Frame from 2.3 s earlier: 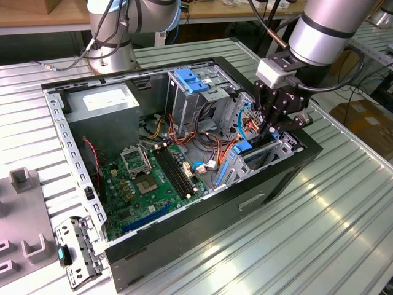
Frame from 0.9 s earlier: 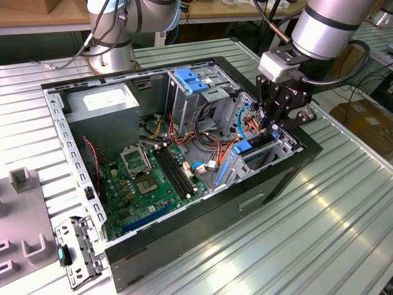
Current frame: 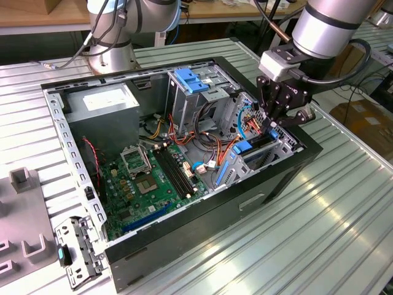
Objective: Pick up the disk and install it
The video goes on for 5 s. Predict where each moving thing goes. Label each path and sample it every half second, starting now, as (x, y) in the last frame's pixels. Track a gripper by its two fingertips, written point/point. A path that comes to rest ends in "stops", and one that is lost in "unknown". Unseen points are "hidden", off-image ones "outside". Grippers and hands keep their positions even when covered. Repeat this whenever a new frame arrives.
gripper: (266, 129)/(267, 129) (266, 129)/(267, 129) (266, 129)/(266, 129) (264, 129)/(264, 130) (264, 128)/(264, 129) (267, 122)/(267, 123) (268, 119)/(268, 119) (265, 115)/(265, 116) (261, 107)/(261, 108) (255, 101)/(255, 101) (255, 100)/(255, 100)

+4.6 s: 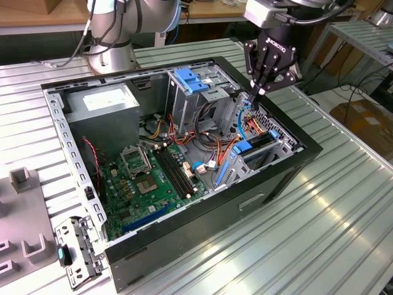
gripper: (255, 100)/(255, 101) (256, 101)/(256, 101) (253, 100)/(258, 104) (253, 105)/(258, 108) (253, 109)/(256, 112) (253, 113)/(257, 116) (254, 116)/(256, 117) (254, 116)/(256, 118) (252, 117)/(254, 119) (249, 118)/(251, 120) (250, 120)/(252, 122)

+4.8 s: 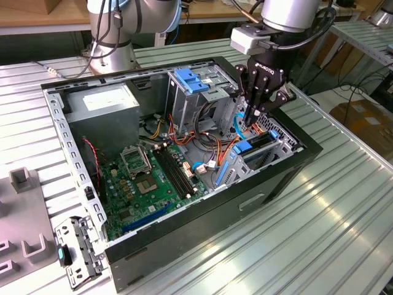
gripper: (249, 119)/(251, 121) (253, 124)/(255, 125) (255, 126)/(257, 127) (255, 126)/(257, 128) (255, 126)/(257, 128) (255, 126)/(257, 128) (255, 126)/(257, 128) (255, 127)/(257, 128) (256, 128)/(258, 129) (258, 130)/(260, 132) (258, 131)/(260, 133)

